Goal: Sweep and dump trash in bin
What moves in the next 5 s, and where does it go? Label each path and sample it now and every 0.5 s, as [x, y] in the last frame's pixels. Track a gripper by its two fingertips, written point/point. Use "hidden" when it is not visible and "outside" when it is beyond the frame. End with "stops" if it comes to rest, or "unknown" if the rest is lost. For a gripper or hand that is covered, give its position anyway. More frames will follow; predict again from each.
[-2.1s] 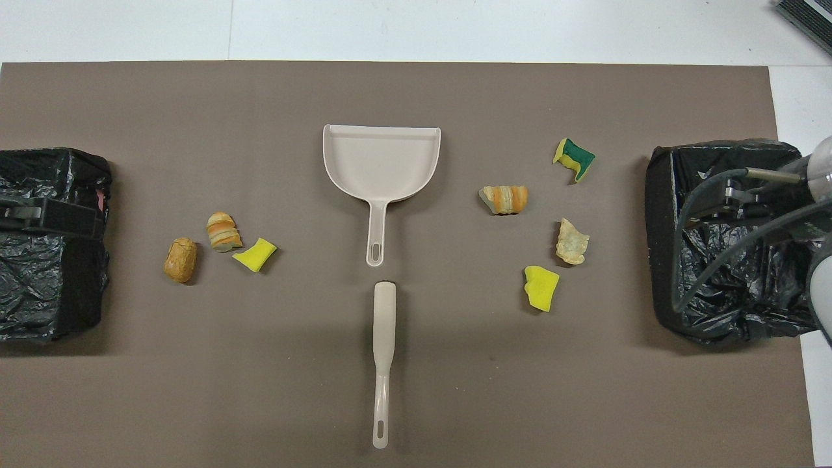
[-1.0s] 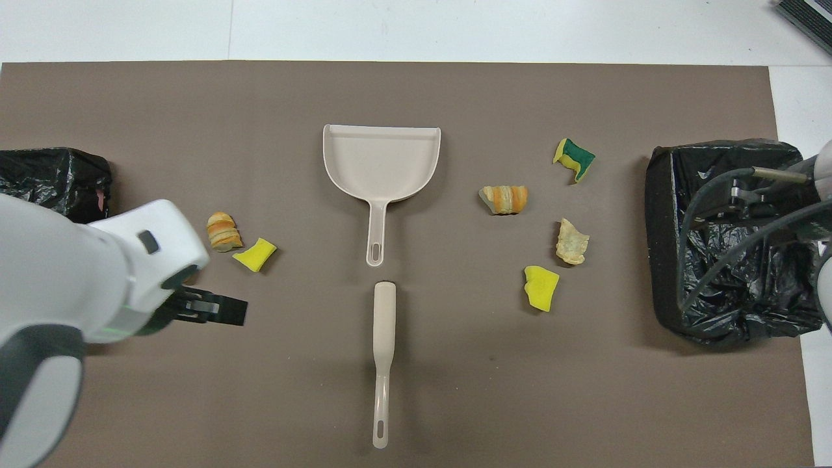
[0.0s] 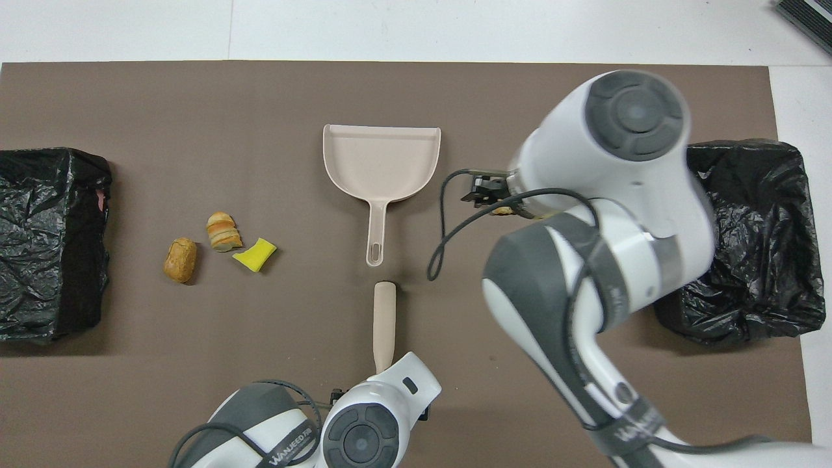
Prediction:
beige dustpan: [381, 172] [381, 172] [381, 172] [381, 172] [384, 166] [388, 157] [382, 171] [393, 206] [392, 228] [382, 241] [376, 247]
beige hand brush: [383, 358] [383, 358] [383, 358] [382, 358] [364, 376] [300, 399] [202, 359] [112, 296] [101, 278] [145, 282] [210, 279]
brown bread roll: [181, 260] [181, 260] [181, 260] [181, 260] [181, 260] [181, 260] [181, 260] [181, 260] [181, 260] [188, 257] [234, 251]
small striped pastry: [224, 231] [224, 231] [224, 231] [224, 231] [224, 231] [224, 231] [224, 231] [224, 231] [224, 231] [224, 231] [250, 226]
robot's left gripper: [409, 399]/[358, 395] [407, 405]/[358, 401] [390, 407]/[376, 406] [387, 411]/[372, 410] [362, 437]/[347, 434] outside/[264, 465] [191, 420]/[174, 417] [102, 339]/[84, 340] [97, 327]/[81, 328] [144, 336]/[129, 338] [223, 323]/[209, 325]
robot's right gripper: [533, 211]/[475, 202] [443, 224]/[391, 216] [410, 223]/[362, 219] [395, 223]/[367, 221] [390, 219]/[374, 218] [400, 213]/[384, 214] [420, 215]/[406, 223] [449, 216]/[444, 231] [449, 216]/[448, 232] [445, 229]/[444, 245] [438, 235]/[438, 251]

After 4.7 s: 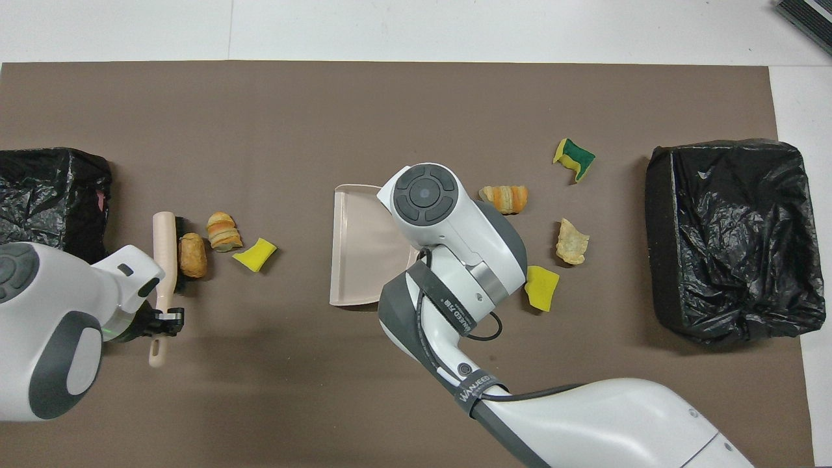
beige dustpan: [378, 246] [374, 248] [371, 250] [369, 251] [369, 251] [369, 251] [369, 251] [369, 251] [377, 246] [431, 232] [561, 216]
beige hand brush: [164, 283] [239, 283] [304, 293] [319, 284] [286, 253] [291, 245] [302, 269] [318, 279] [291, 273] [273, 286] [293, 316]
brown bread roll: [192, 255] [264, 254] [332, 256] [363, 254] [367, 254] [368, 254] [368, 254] [368, 265] [375, 261] [430, 247] [559, 234]
small striped pastry: [224, 231] [273, 222] [316, 214] [326, 211] [326, 213] [328, 215] [337, 233] [352, 247] [355, 242] [406, 229] [529, 213]
yellow sponge piece: [256, 254] [300, 251] [361, 250] [385, 252] [388, 252] [389, 252] [389, 252] [390, 255] [398, 250] [453, 237] [583, 223]
robot's left gripper: [172, 328]/[157, 330] [251, 326]/[237, 328] [316, 341]/[302, 342] [341, 348]/[326, 349] [287, 308]/[273, 307] [286, 292]/[273, 289] [292, 319]/[279, 315] [308, 327]/[295, 324] [287, 324]/[272, 322] [270, 338]/[253, 340] [303, 374]/[287, 376]
robot's right gripper: [440, 234]/[440, 250] [436, 236]/[436, 252] [435, 237]/[435, 252] [433, 238]/[433, 254] [433, 238]/[433, 254] [433, 238]/[433, 254] [433, 238]/[433, 254] [433, 238]/[433, 254] [436, 234]/[436, 250] [486, 221]/[487, 237] [643, 202]/[644, 221]

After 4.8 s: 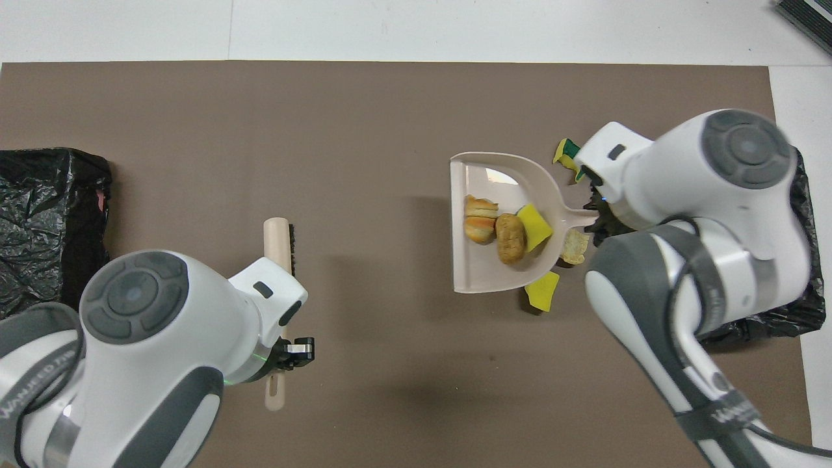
beige dustpan: [510, 221] [666, 205] [746, 213] [777, 226] [780, 234] [791, 235] [811, 232] [824, 231] hidden hidden [822, 213]
beige hand brush: [277, 307] [326, 335] [348, 347] [354, 351] [355, 356] stops
brown bread roll: [510, 238] [660, 227] [739, 235] [763, 249] [726, 263] [704, 269] stops
small striped pastry: [480, 218] [627, 202] [705, 210] [736, 224] [713, 225] [692, 221] stops
yellow sponge piece: [533, 226] [685, 215] [768, 224] [797, 237] [771, 242] [763, 240] [784, 238] [795, 233] [796, 233] [784, 243] [754, 237]
robot's left gripper: [287, 359]/[269, 361] [343, 388]/[328, 389] [365, 396]/[351, 397] [365, 396]/[352, 397] [370, 406]/[356, 408] [367, 408]/[353, 410] [379, 407]/[331, 413] [355, 352]/[304, 363] [273, 305]/[219, 313] [184, 282]/[128, 288] [105, 246]/[40, 250]
robot's right gripper: [587, 209]/[588, 227] [766, 193]/[765, 213] outside outside outside outside outside outside outside outside outside

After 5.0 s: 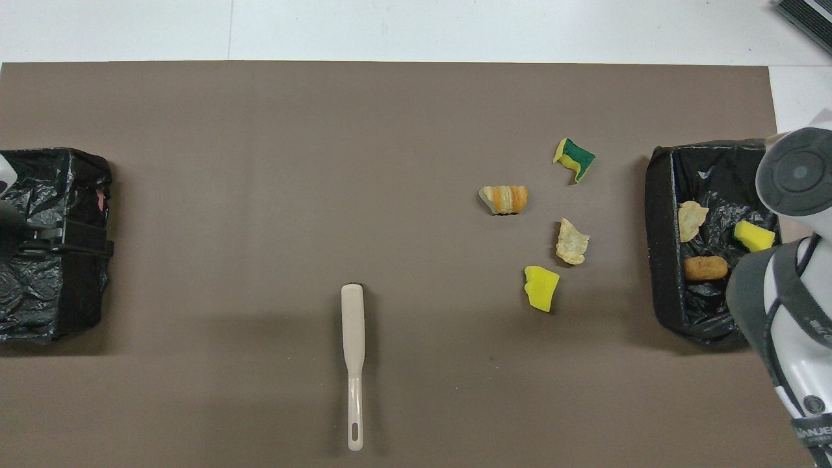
beige dustpan: [827, 214] [712, 169] [575, 131] [484, 127] [427, 134] [353, 159] [342, 170] [343, 174] stops
robot's left gripper: [105, 247]/[40, 252] [117, 239]/[46, 237] [92, 239]/[18, 239] [92, 240]/[18, 239] [94, 240]/[20, 239] [100, 241]/[26, 239] [102, 241]/[28, 239] [102, 241]/[28, 239] [103, 242]/[29, 240] [114, 244]/[40, 240] [114, 249]/[41, 245]
robot's right gripper: outside [822, 163]/[815, 186] [649, 164]/[635, 182] [529, 197]/[510, 204] [435, 202]/[418, 204] [358, 221]/[341, 220] [347, 229]/[330, 228] [359, 221]/[322, 219] [392, 210]/[333, 203] [381, 296]/[324, 296] [371, 382]/[319, 384]

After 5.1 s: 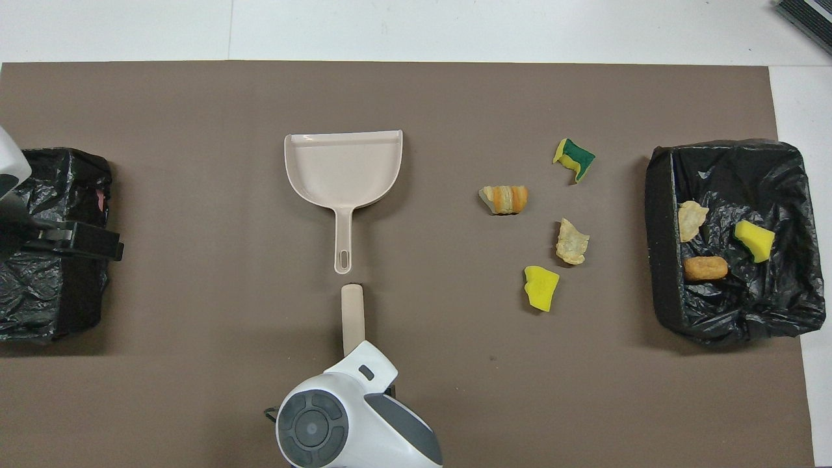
beige hand brush: [354, 359] [354, 359] [354, 359] [354, 355] [381, 345] [475, 338] [544, 330] [572, 318] [552, 294] [510, 256] [518, 219]
striped croissant: [503, 199] [503, 199] [503, 199] [503, 199] [503, 199] [503, 199] [503, 199] [503, 199] [502, 198] [495, 190] [487, 181]
pale pastry piece: [571, 242] [571, 242] [571, 242] [571, 242] [571, 242] [571, 242] [571, 242] [571, 242] [559, 229] [533, 194] [527, 173]
yellow sponge piece: [539, 287] [539, 287] [539, 287] [539, 287] [539, 287] [539, 287] [539, 287] [539, 287] [523, 275] [488, 242] [481, 223]
robot's left gripper: [114, 250]/[40, 247] [115, 254]/[42, 251] [116, 257]/[43, 253] [121, 243]/[47, 238] [223, 206]/[156, 202] [299, 190]/[242, 189] [366, 209]/[315, 210] [366, 245]/[319, 244] [368, 246]/[322, 245] [346, 237]/[329, 235] [318, 229]/[302, 223]
robot's right gripper: [377, 390]/[326, 392] [384, 400]/[338, 403] [368, 406]/[349, 407] [364, 401]/[350, 402] [371, 388]/[357, 387] [465, 384]/[451, 380] [534, 382]/[520, 374] [566, 365]/[553, 357] [534, 341]/[522, 333] [482, 287]/[470, 280] [499, 267]/[486, 261]

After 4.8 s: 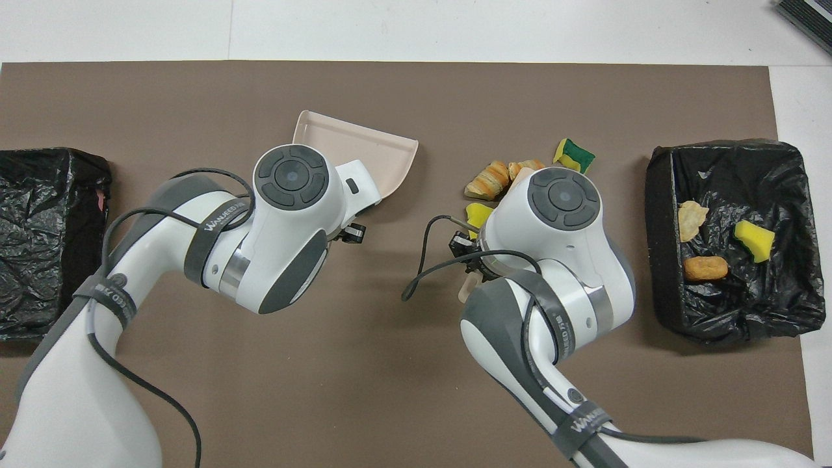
beige dustpan: [350, 168] [317, 165] [313, 202] [323, 227] [330, 243] [330, 243] [330, 243] [330, 242] [329, 236] [326, 228] [325, 227]
beige hand brush: [503, 231] [547, 193] [634, 182] [580, 198] [507, 220] [450, 245] [399, 267] [374, 271] [420, 220] [459, 184] [430, 179]
striped croissant: [487, 181] [487, 181] [487, 181] [466, 188] [425, 201] [397, 212] [361, 224] [318, 235] [317, 231] [314, 226] [313, 226]
pale pastry piece: [526, 173] [529, 173] [529, 173] [504, 179] [453, 186] [407, 179] [379, 175] [377, 175] [377, 175] [377, 175] [370, 180]
green and yellow sponge piece: [573, 157] [573, 157] [573, 157] [533, 166] [475, 179] [428, 190] [382, 199] [345, 203] [342, 198] [334, 190] [330, 189]
yellow sponge piece: [481, 222] [481, 224] [481, 224] [477, 225] [473, 226] [428, 249] [399, 264] hidden [373, 268] [376, 251] [377, 248]
robot's left gripper: [336, 233]/[320, 228] [264, 225]/[250, 213] [241, 243]/[232, 228] [250, 260]/[243, 245] [258, 277]/[251, 262] [257, 278]/[251, 263] [258, 278]/[252, 263] [260, 277]/[253, 262] [262, 276]/[255, 260] [268, 279]/[257, 266] [269, 280]/[258, 267]
robot's right gripper: [482, 275]/[470, 268] [549, 240]/[535, 237] [650, 220]/[635, 222] [621, 226]/[608, 229] [525, 254]/[512, 256] [465, 275]/[452, 275] [395, 321]/[381, 322] [381, 325]/[367, 326] [425, 273]/[411, 272] [495, 228]/[482, 230] [453, 207]/[440, 212]

